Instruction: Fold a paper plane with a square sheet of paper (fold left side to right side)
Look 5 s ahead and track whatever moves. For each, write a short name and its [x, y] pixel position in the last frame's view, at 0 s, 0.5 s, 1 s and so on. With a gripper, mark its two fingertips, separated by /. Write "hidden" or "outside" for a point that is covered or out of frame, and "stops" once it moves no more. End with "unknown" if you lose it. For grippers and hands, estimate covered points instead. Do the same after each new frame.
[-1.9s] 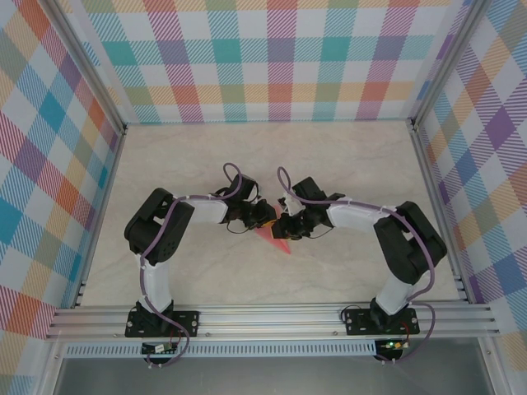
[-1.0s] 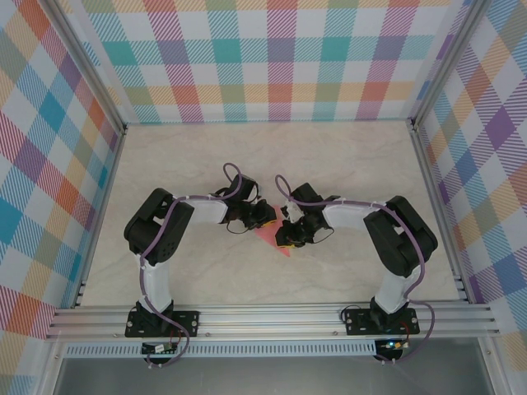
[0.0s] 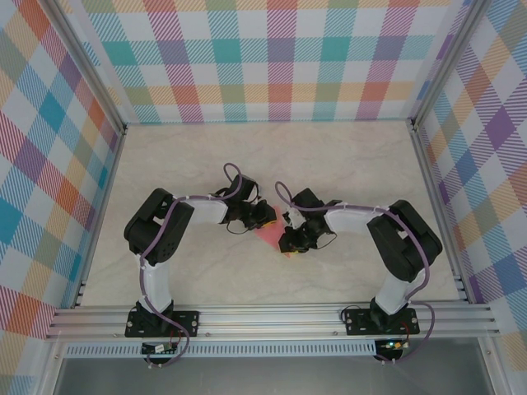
robot's left gripper: [274, 222]/[276, 220] [274, 222]/[276, 220] [274, 222]/[276, 220] [274, 221]/[276, 220] [270, 217]/[273, 216] [278, 230]/[279, 230] [279, 233]/[281, 232] [278, 235]/[279, 234] [269, 227]/[270, 227] [252, 210]/[252, 210] [253, 207]/[254, 206]

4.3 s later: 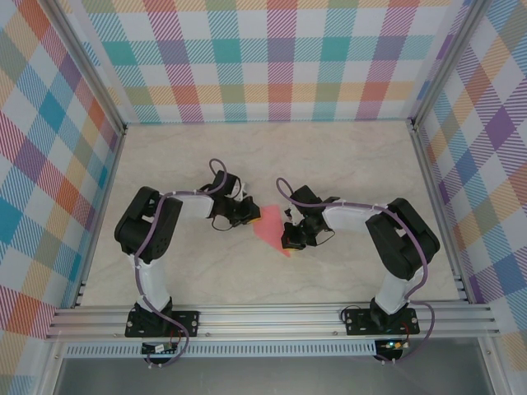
robot's left gripper: [259, 217]/[260, 217] [245, 207]/[246, 207] [270, 214]/[271, 214] [266, 216]/[267, 216] [252, 204]/[253, 204] [261, 203]/[261, 203] [271, 220]/[272, 220] [271, 220]/[272, 220] [271, 220]/[272, 220] [271, 220]/[272, 220] [267, 216]/[275, 214]
robot's right gripper: [284, 249]/[285, 249] [284, 249]/[285, 249] [284, 249]/[285, 249] [285, 249]/[285, 249] [285, 249]/[285, 249] [285, 249]/[285, 249] [285, 248]/[285, 248] [279, 240]/[280, 240] [272, 235]/[272, 235] [286, 250]/[286, 250] [293, 249]/[305, 250]

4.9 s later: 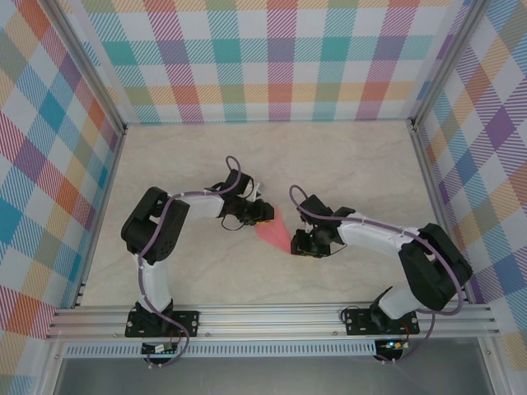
pink folded paper: [273, 227] [273, 227] [273, 227] [273, 227] [274, 222] [276, 199] [277, 180] [276, 183] [284, 183] [301, 197] [295, 211]
robot's left gripper: [269, 219]/[274, 217] [245, 217]/[257, 212] [253, 219]/[261, 212] [260, 220]/[269, 213] [271, 215]/[274, 213] [270, 176]/[270, 176] [272, 161]/[272, 161] [274, 165]/[274, 164] [237, 177]/[253, 174] [186, 187]/[207, 182] [177, 193]/[199, 187]
robot's right gripper: [294, 252]/[303, 254] [283, 240]/[300, 238] [284, 227]/[305, 227] [298, 215]/[316, 220] [305, 216]/[321, 223] [316, 207]/[323, 218] [294, 197]/[296, 201] [285, 195]/[285, 195] [292, 196]/[294, 196] [310, 204]/[313, 202] [299, 221]/[301, 216]

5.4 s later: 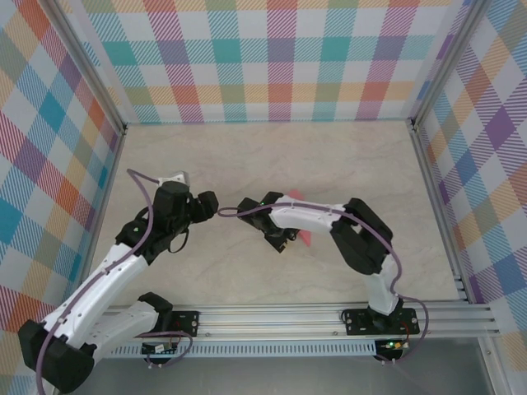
pink folded paper: [297, 214] [297, 214] [297, 214] [295, 221] [285, 223] [282, 227] [283, 229] stops
robot's left gripper: [190, 203]/[211, 197] [253, 215]/[268, 209] [279, 207]/[290, 200] [288, 205]/[288, 205] [276, 204]/[276, 204] [277, 212]/[277, 212] [277, 213]/[277, 213] [268, 213]/[277, 213] [267, 218]/[281, 225] [276, 243]/[291, 254] [277, 243]/[288, 251]
robot's right gripper: [286, 241]/[301, 223] [315, 211]/[342, 212] [327, 208]/[344, 221] [324, 206]/[338, 218] [301, 210]/[311, 215] [294, 212]/[298, 213] [291, 215]/[293, 216] [292, 217]/[292, 218] [293, 216]/[293, 216] [294, 219]/[294, 219] [294, 220]/[294, 220]

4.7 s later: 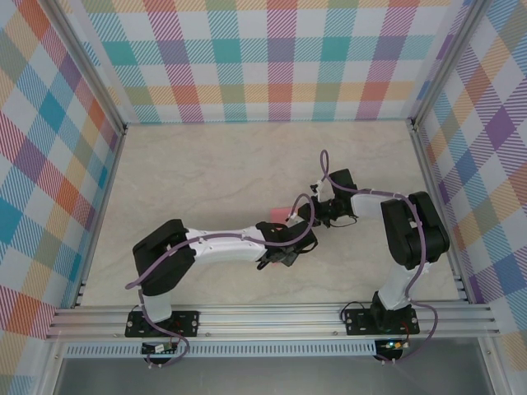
pink folded paper: [284, 233] [284, 233] [284, 234] [285, 234] [287, 233] [288, 233] [290, 229] [291, 225] [289, 221] stops
robot's left gripper: [275, 239]/[290, 250] [276, 244]/[284, 251] [278, 245]/[285, 251] [282, 248]/[286, 252] [283, 250]/[284, 251] [289, 247]/[289, 247] [291, 241]/[291, 241] [294, 237]/[294, 237] [291, 234]/[291, 234] stops
robot's right gripper: [294, 220]/[294, 220] [294, 220]/[294, 221] [295, 222]/[295, 222] [295, 222]/[295, 222] [297, 219]/[300, 221] [322, 193]/[336, 199] [316, 218]/[330, 226] [300, 222]/[309, 227] [293, 220]/[301, 224] stops

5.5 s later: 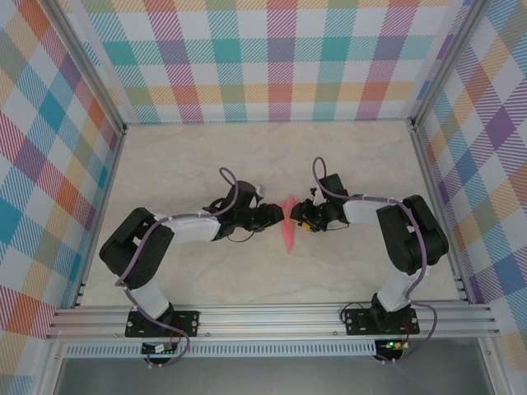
robot's left gripper: [276, 220]/[284, 217] [278, 219]/[285, 215] [284, 216]/[285, 215] [282, 210]/[282, 210] [283, 211]/[283, 211] [283, 210]/[283, 210] [283, 212]/[283, 212] [283, 210]/[283, 210] [283, 210]/[283, 210] [282, 214]/[282, 214] [282, 214]/[282, 214]
robot's right gripper: [290, 219]/[298, 224] [290, 219]/[298, 224] [290, 219]/[298, 224] [296, 192]/[309, 202] [281, 188]/[296, 200] [277, 189]/[294, 202] [277, 190]/[294, 202] [277, 190]/[294, 202] [277, 190]/[294, 202] [277, 189]/[294, 201] [281, 177]/[298, 189]

